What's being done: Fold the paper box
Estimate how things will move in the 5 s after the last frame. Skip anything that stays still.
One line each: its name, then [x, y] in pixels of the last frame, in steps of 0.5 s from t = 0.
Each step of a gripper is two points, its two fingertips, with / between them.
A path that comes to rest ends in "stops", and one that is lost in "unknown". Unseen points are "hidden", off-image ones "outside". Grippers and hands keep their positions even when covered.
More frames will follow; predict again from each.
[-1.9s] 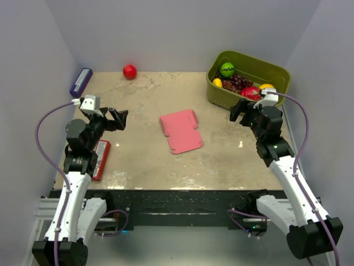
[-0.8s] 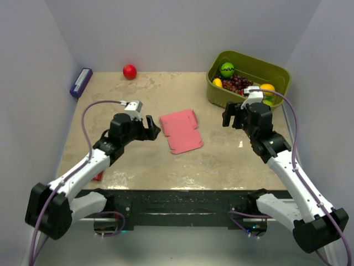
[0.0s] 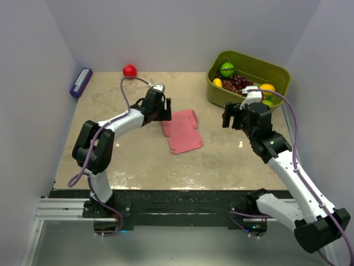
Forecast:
pink paper box: [181, 131] [181, 131] [177, 140] [176, 146] [178, 149] [177, 150] [174, 152] [170, 145] [169, 138] stops
robot's left gripper: [156, 116]/[170, 116] [157, 124]/[166, 125] [162, 124]/[162, 124] [164, 122]/[164, 122] [170, 128]/[170, 128] [171, 129]/[171, 129] [169, 128]/[169, 128] [166, 128]/[166, 128] [155, 118]/[155, 118] [156, 120]/[156, 120] [156, 121]/[156, 121]
robot's right gripper: [224, 114]/[242, 113] [224, 114]/[242, 112] [218, 116]/[236, 113] [199, 128]/[213, 121] [192, 134]/[202, 124] [189, 135]/[193, 131] [186, 136]/[186, 136] [181, 140]/[191, 132] [165, 136]/[182, 130] [152, 143]/[165, 140] [148, 136]/[160, 134]

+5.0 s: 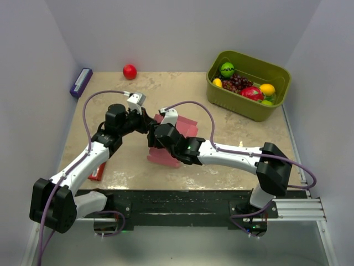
robot's right gripper: [148, 136]/[160, 134] [153, 135]/[161, 134] [159, 136]/[165, 136] [163, 135]/[168, 135] [160, 132]/[167, 132] [163, 133]/[167, 132] [166, 132]/[170, 131] [166, 136]/[174, 135] [159, 141]/[168, 140] [158, 139]/[167, 138] [162, 138]/[166, 138]

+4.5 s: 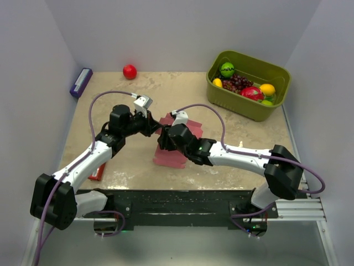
pink paper box: [176, 140] [176, 140] [176, 139] [176, 140] [177, 143] [179, 150] [180, 155] [177, 160] [177, 164] [180, 166] [180, 166]
robot's left gripper: [161, 125]/[161, 125] [161, 125]/[161, 125] [161, 125]/[161, 125] [165, 125]/[165, 125] [164, 128]/[164, 128] [167, 133]/[167, 133] [169, 137]/[169, 137] [167, 138]/[167, 138] [169, 141]/[169, 141] [171, 144]/[171, 144] [171, 145]/[171, 145]
robot's right gripper: [159, 139]/[167, 138] [163, 139]/[166, 138] [167, 139]/[170, 139] [166, 137]/[170, 136] [173, 138]/[185, 136] [187, 135]/[202, 128] [189, 136]/[193, 132] [186, 144]/[186, 144] [187, 147]/[187, 147] [177, 144]/[189, 131] [176, 144]/[182, 135]

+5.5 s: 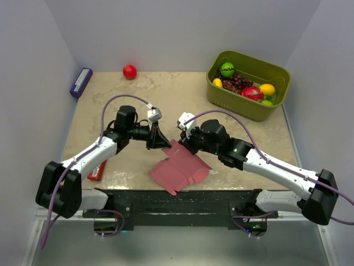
pink paper box: [180, 167] [178, 171] [178, 172] [178, 166] [171, 142] [171, 139] [171, 139] [172, 140] [176, 145] [180, 145] [184, 146]
robot's left gripper: [171, 145]/[171, 145] [171, 149]/[171, 149] [171, 151]/[171, 151] [170, 143]/[170, 143] [159, 127]/[159, 127] [158, 126]/[158, 126] [159, 126]/[159, 126] [161, 128]/[161, 128] [163, 131]/[163, 131] [159, 129]/[168, 138] [162, 125]/[168, 132]
robot's right gripper: [179, 141]/[179, 141] [178, 148]/[178, 148] [176, 153]/[176, 153] [171, 149]/[185, 135] [172, 133]/[184, 137] [181, 118]/[185, 131] [186, 114]/[187, 128] [186, 120]/[186, 126] [188, 127]/[188, 128] [187, 129]/[187, 130] [188, 130]/[188, 131]

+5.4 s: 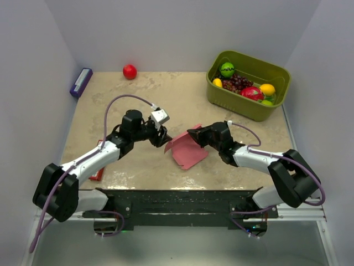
robot's left gripper: [167, 130]/[172, 138] [170, 132]/[175, 140] [172, 135]/[177, 143] [174, 136]/[177, 144] [174, 133]/[178, 141] [177, 132]/[180, 139] [181, 133]/[182, 136] [180, 126]/[185, 140] [166, 130]/[181, 142] [154, 157]/[163, 158] [150, 140]/[156, 140]

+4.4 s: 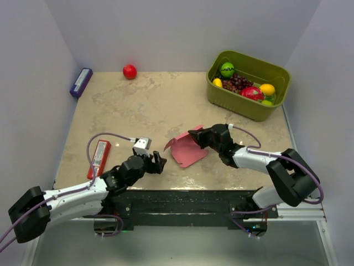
pink paper box: [187, 146] [187, 146] [188, 147] [189, 147] [192, 147] [193, 147] [196, 148] [200, 156] [199, 158] [196, 148] [195, 152]
robot's left gripper: [153, 155]/[165, 158] [151, 145]/[158, 145] [159, 136]/[165, 138] [165, 142]/[170, 145] [172, 149]/[176, 152] [173, 146]/[178, 149] [175, 144]/[179, 147] [175, 144]/[179, 147] [169, 142]/[178, 147] [155, 136]/[166, 142] [158, 148]/[168, 154]
robot's right gripper: [189, 132]/[189, 132] [190, 132]/[190, 132] [190, 132]/[190, 132] [190, 132]/[190, 132] [190, 132]/[190, 132] [190, 132]/[190, 132] [191, 133]/[191, 133] [195, 141]/[195, 141] [196, 142]/[196, 142] [191, 132]/[191, 132] [190, 134]/[190, 134]

